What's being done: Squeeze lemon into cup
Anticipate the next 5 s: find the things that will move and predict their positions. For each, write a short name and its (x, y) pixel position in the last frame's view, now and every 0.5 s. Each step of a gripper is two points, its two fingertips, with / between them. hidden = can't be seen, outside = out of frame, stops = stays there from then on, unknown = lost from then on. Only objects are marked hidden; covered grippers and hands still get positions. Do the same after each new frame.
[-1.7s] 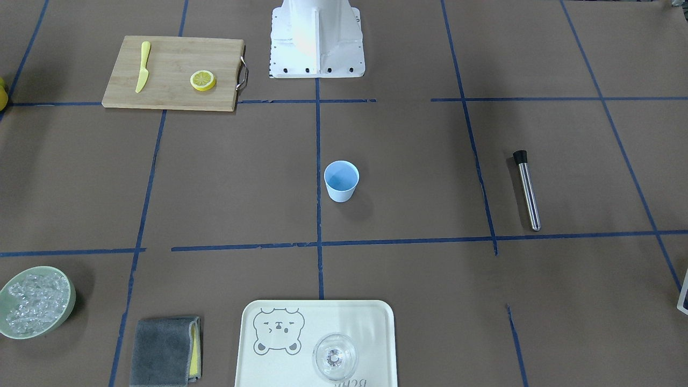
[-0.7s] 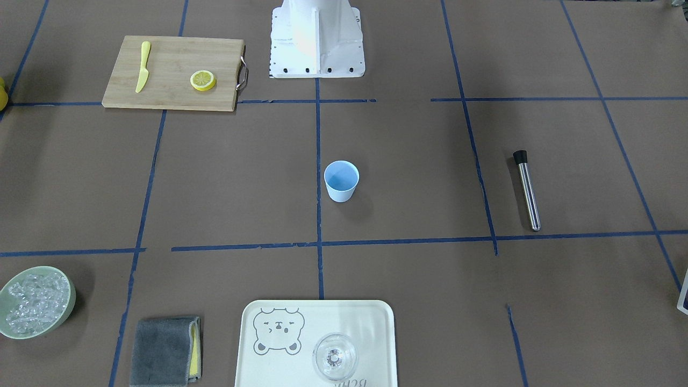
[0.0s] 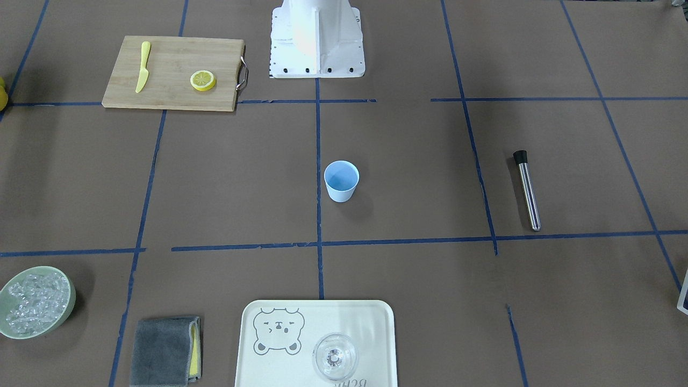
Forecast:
robot's right gripper: outside outside outside (76, 97)/(31, 103) (145, 84)/(105, 86) (192, 77)/(156, 77) (215, 82)/(181, 82) (218, 82)/(184, 82) (218, 81)/(184, 82) (221, 82)/(188, 82) (219, 84)/(190, 85)

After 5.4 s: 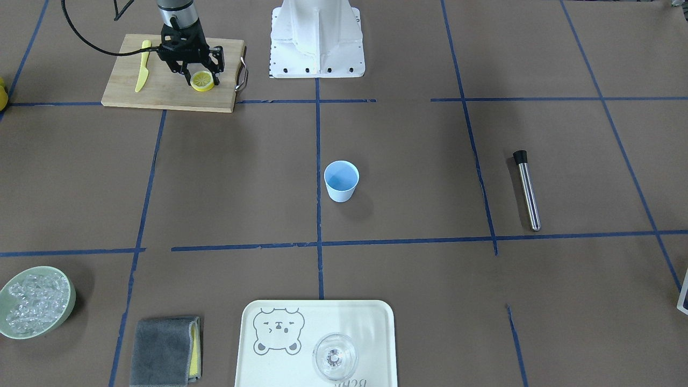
yellow lemon slice: (202, 78) (202, 80) (202, 80) (203, 77) (229, 82) (267, 109) (300, 135) (327, 158) (346, 175) stops
robot's right gripper: (216, 86)/(193, 86) (216, 84)/(194, 85) (212, 83)/(199, 84) (209, 79)/(197, 79) (237, 82)/(225, 81) (280, 109)/(268, 108) (325, 149)/(312, 148) (355, 176)/(343, 175) (353, 176)/(342, 175) (355, 175)/(336, 172) (366, 171)/(325, 166)

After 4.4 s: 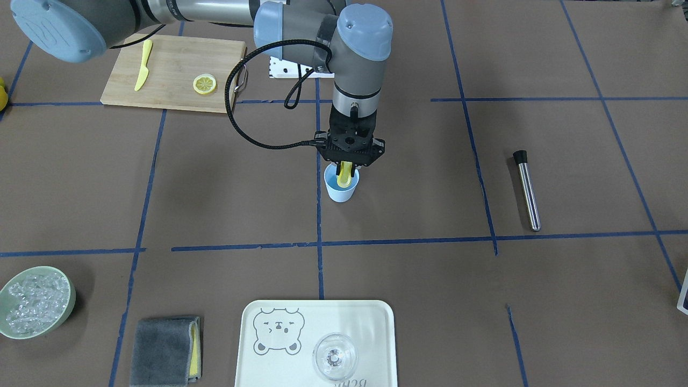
robot's left gripper: outside outside outside outside outside outside outside/(649, 163) (631, 199)/(591, 190) (570, 206)/(543, 202) (548, 212)/(523, 209) (544, 214)/(520, 210)
robot's right gripper: (353, 175)/(338, 173) (366, 171)/(325, 166) (354, 175)/(311, 173) (262, 203)/(212, 209) (77, 219)/(17, 237) outside outside outside outside outside outside

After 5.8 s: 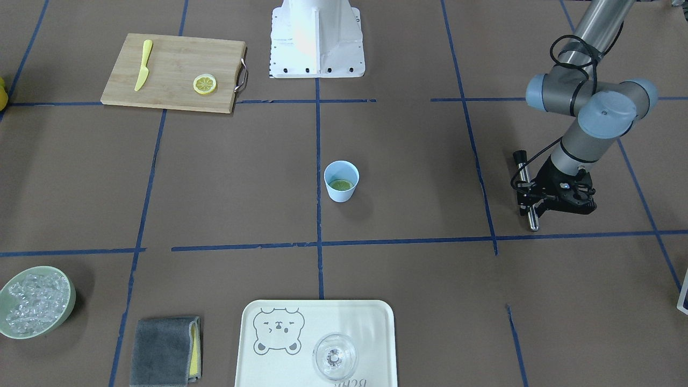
steel muddler with black tip: (527, 190) (512, 198) (497, 206) (463, 199) (408, 179) (367, 163) (336, 152) (327, 151) (329, 156) (328, 161) (328, 166)
robot's left gripper: (533, 216)/(521, 214) (524, 213)/(512, 210) (496, 233)/(484, 227) (458, 232)/(445, 225) (385, 187)/(374, 175) (326, 153)/(319, 141) (312, 146)/(306, 134) (314, 148)/(307, 137) (319, 158)/(312, 146) (321, 168)/(313, 157) (316, 167)/(308, 156)

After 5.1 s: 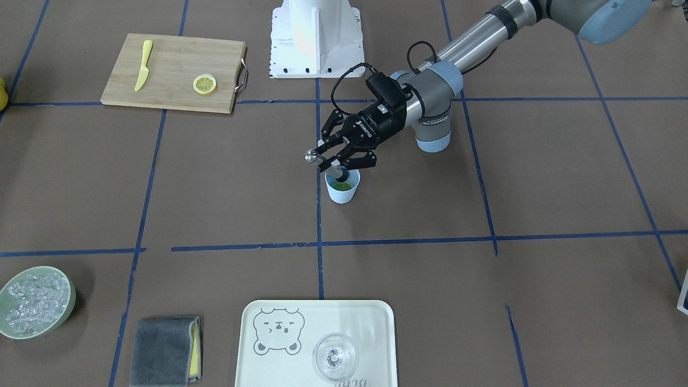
steel muddler with black tip: (328, 168) (329, 168) (330, 169) (331, 172) (333, 178) (335, 176) (336, 173) (391, 174) (451, 176) (511, 177) (512, 181)
robot's left gripper: (316, 169)/(308, 158) (319, 172)/(311, 162) (320, 169)/(311, 159) (322, 176)/(313, 165) (325, 183)/(316, 174) (321, 175)/(312, 164) (324, 175)/(314, 163) (367, 191)/(356, 179) (453, 199)/(439, 190) (517, 206)/(504, 202) (519, 211)/(507, 211)

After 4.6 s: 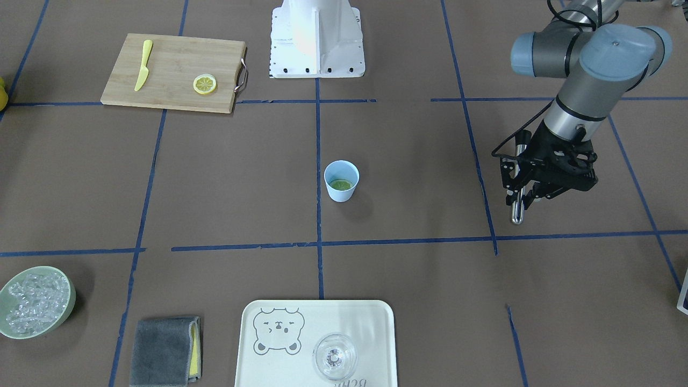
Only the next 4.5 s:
robot's left gripper: (521, 207)/(507, 203) (517, 211)/(505, 212) (522, 210)/(511, 210) (533, 208)/(521, 208) (533, 208)/(521, 208) (556, 206)/(517, 202) (654, 212)/(606, 202) outside outside outside

